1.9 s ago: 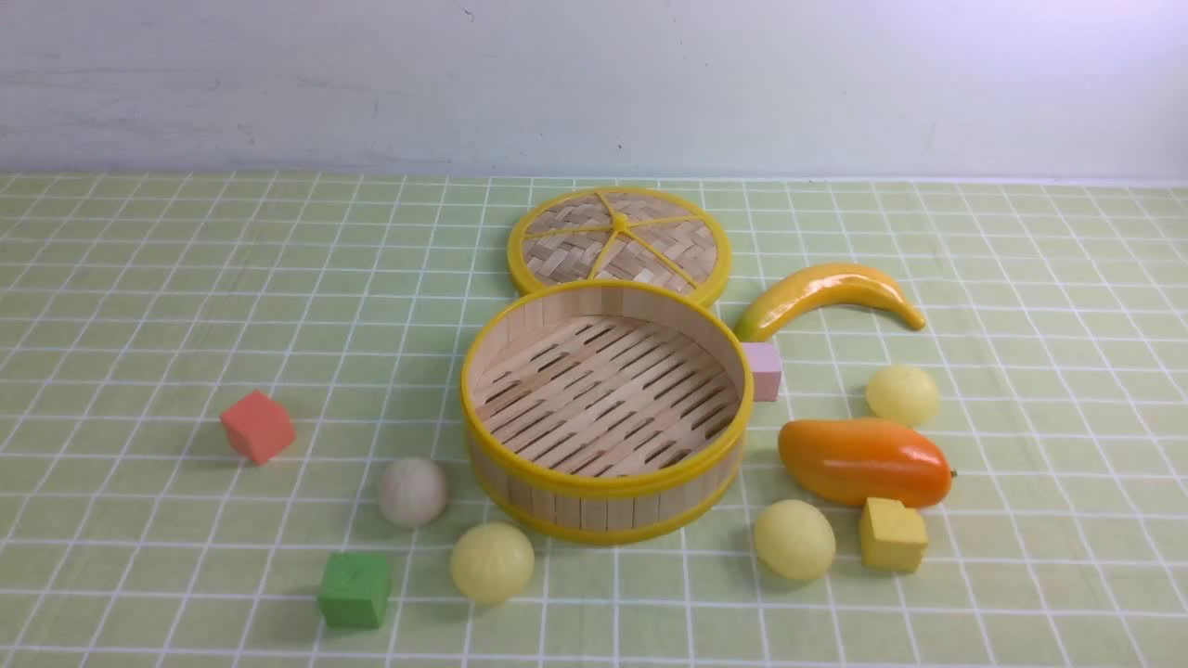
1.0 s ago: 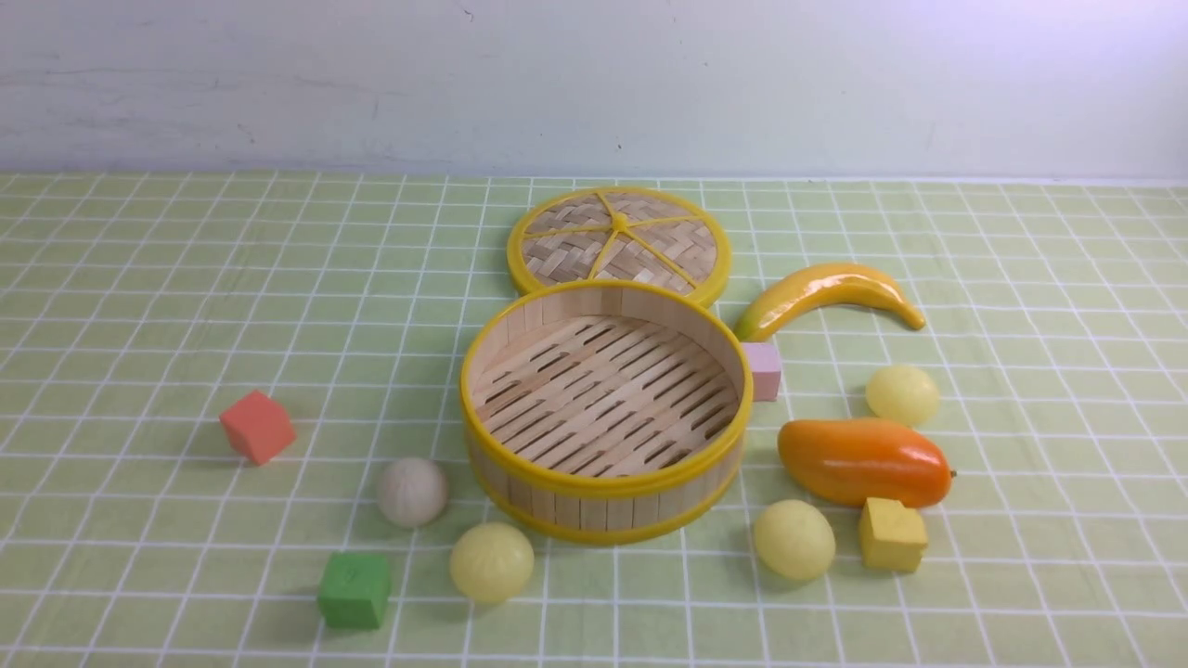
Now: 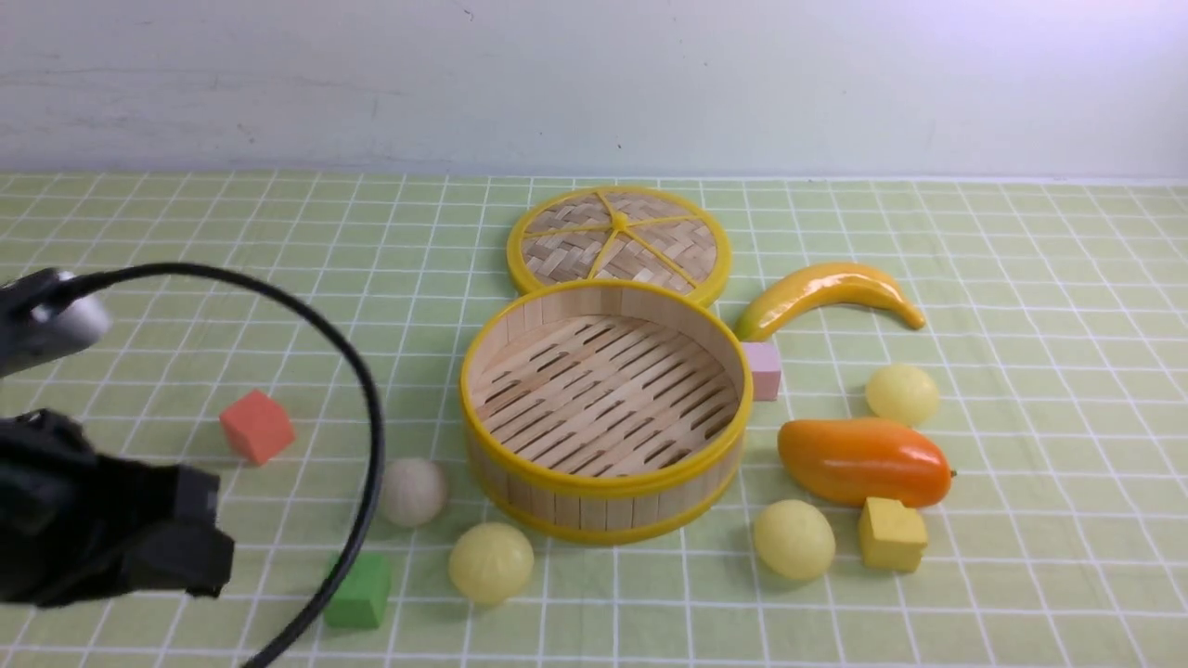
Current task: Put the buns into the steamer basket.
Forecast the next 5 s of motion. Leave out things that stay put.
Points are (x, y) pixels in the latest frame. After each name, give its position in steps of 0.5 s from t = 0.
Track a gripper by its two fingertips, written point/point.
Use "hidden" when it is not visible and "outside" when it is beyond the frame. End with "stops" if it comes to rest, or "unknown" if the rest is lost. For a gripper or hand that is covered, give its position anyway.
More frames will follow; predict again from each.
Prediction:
white bun: (412, 492) (412, 492) (412, 492) (412, 492) (410, 491) (527, 358) (533, 412) (544, 412) stops
robot's left gripper: (221, 557)/(221, 557) (399, 502)/(399, 502) (408, 457)/(445, 463) (411, 466)/(448, 474) (427, 478)/(431, 479) (512, 345)/(512, 345) (538, 398)/(549, 402) (475, 377)/(515, 384) (512, 560)/(532, 566) (493, 523)/(531, 538) (509, 543)/(514, 545)

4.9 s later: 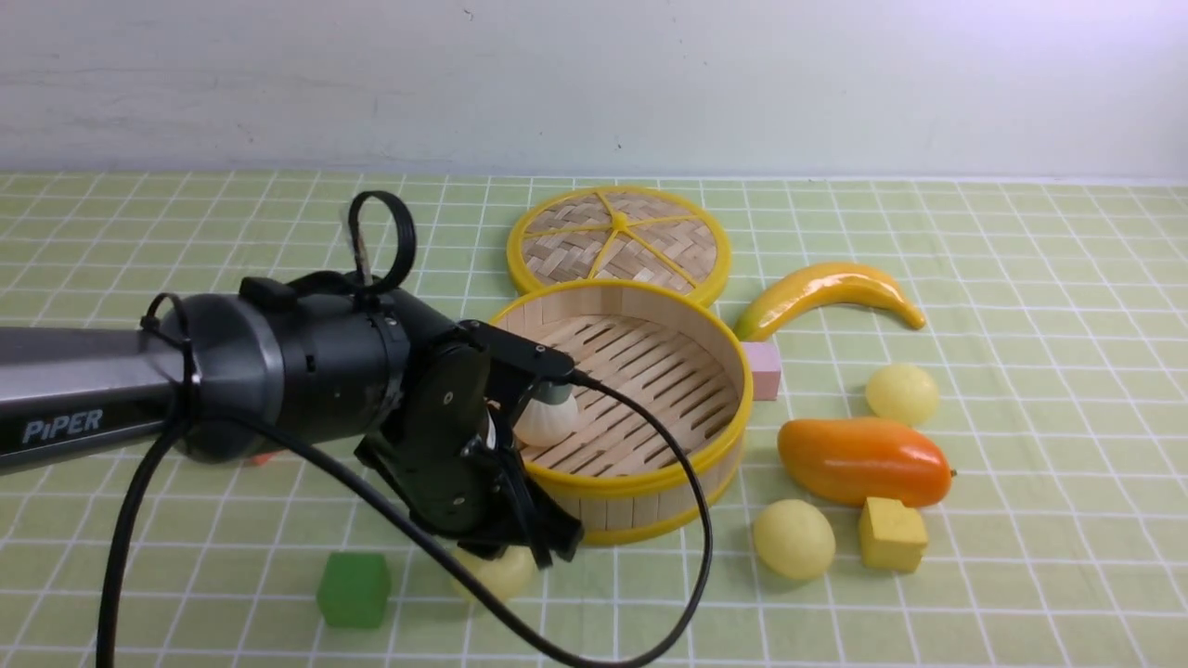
yellow bun: (492, 562) (492, 525) (624, 395) (650, 442) stops
robot's left gripper: (505, 536)/(524, 544) (501, 527)/(501, 527) (642, 357)/(642, 357) (669, 416)/(685, 420) (604, 287)/(604, 287) (299, 500)/(299, 500) (197, 609)/(197, 609) (213, 598)/(213, 598) stops
robot's right gripper: outside outside outside outside outside outside outside (932, 576)/(970, 573) (762, 535)/(795, 527) (789, 491)/(824, 487) (775, 520)/(809, 517)

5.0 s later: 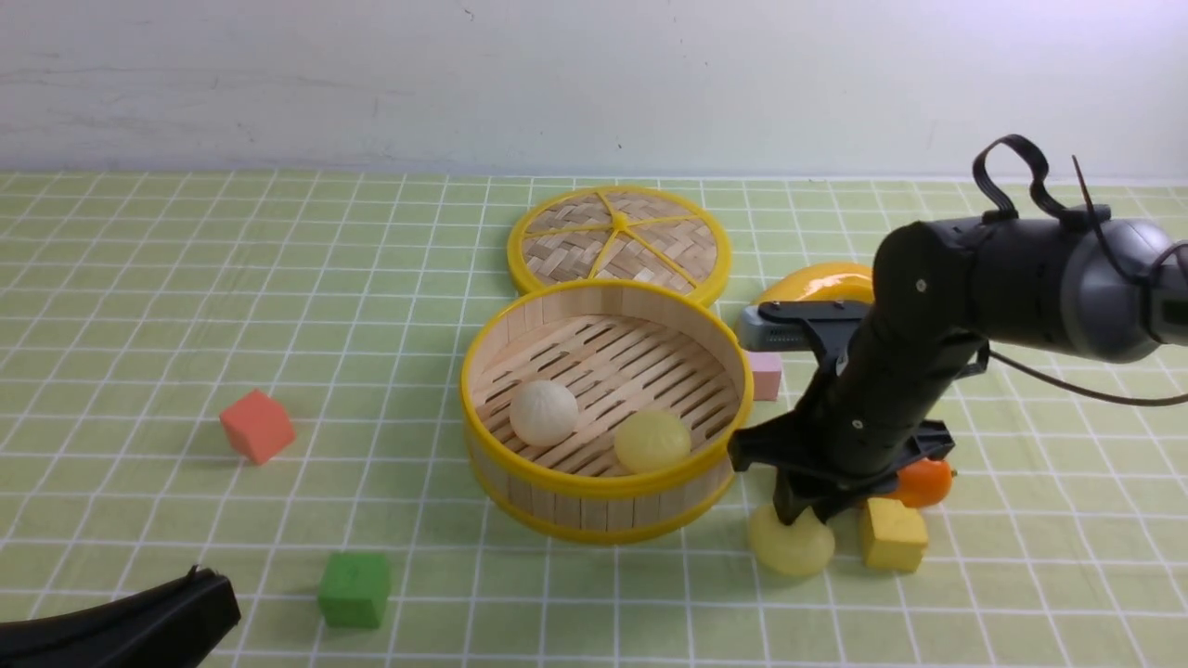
yellow bun: (791, 536) (817, 516) (754, 412) (691, 363) (682, 372) stops
yellow bun: hidden hidden (902, 395) (902, 395) (902, 395) (902, 395) (902, 395) (885, 366) (861, 325) (656, 331) (601, 352)
robot's left gripper: (211, 596)/(211, 596) (211, 596)/(211, 596) (209, 592)/(209, 592) (200, 573)/(201, 574) (199, 572)/(201, 573) (200, 574)/(204, 576) (203, 579)/(208, 582) stops
robot's right gripper: (775, 520)/(809, 517) (800, 525)/(803, 524) (750, 371)/(753, 370) (674, 354)/(680, 354) (683, 317)/(741, 311) (897, 374)/(939, 375) (888, 362)/(927, 364) (889, 380)/(916, 382) (896, 328)/(898, 328) (627, 294)/(630, 293) (587, 324)/(631, 319)

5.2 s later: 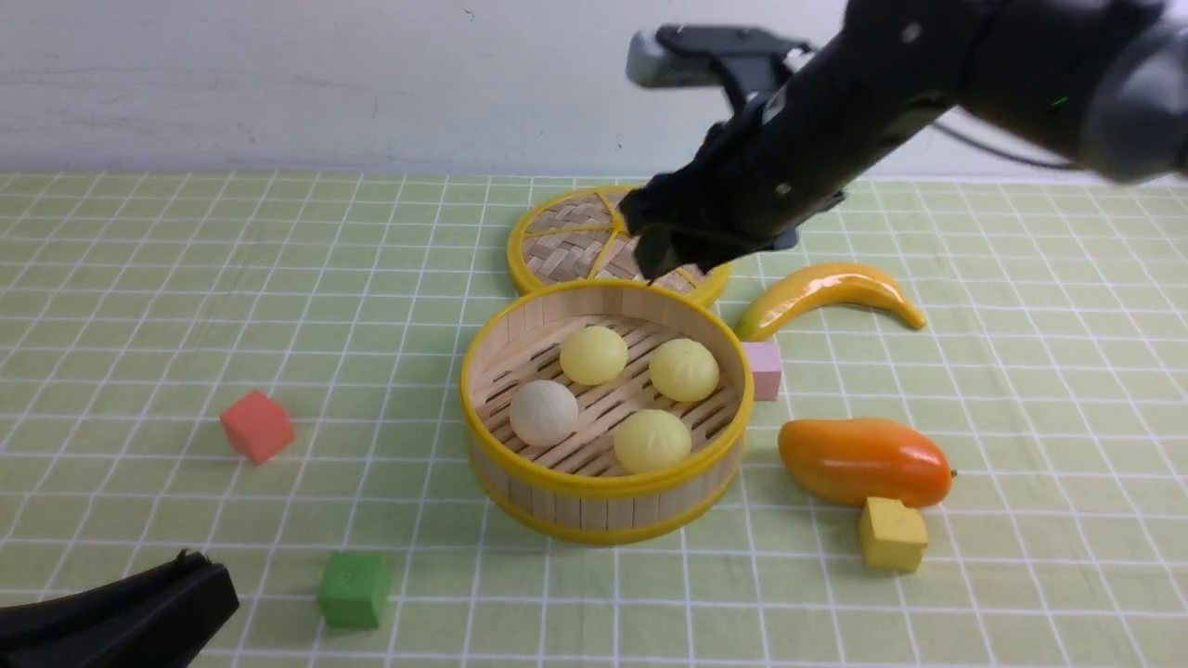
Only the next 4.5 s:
robot's left gripper: (199, 577)/(211, 585) (198, 577)/(212, 586) (198, 577)/(213, 586) (199, 578)/(214, 588) (199, 580)/(216, 590) (177, 541)/(191, 549) outside outside stops
robot's right gripper: (644, 268)/(693, 260) (951, 433)/(951, 433) (1134, 513)/(1134, 513) outside outside stops

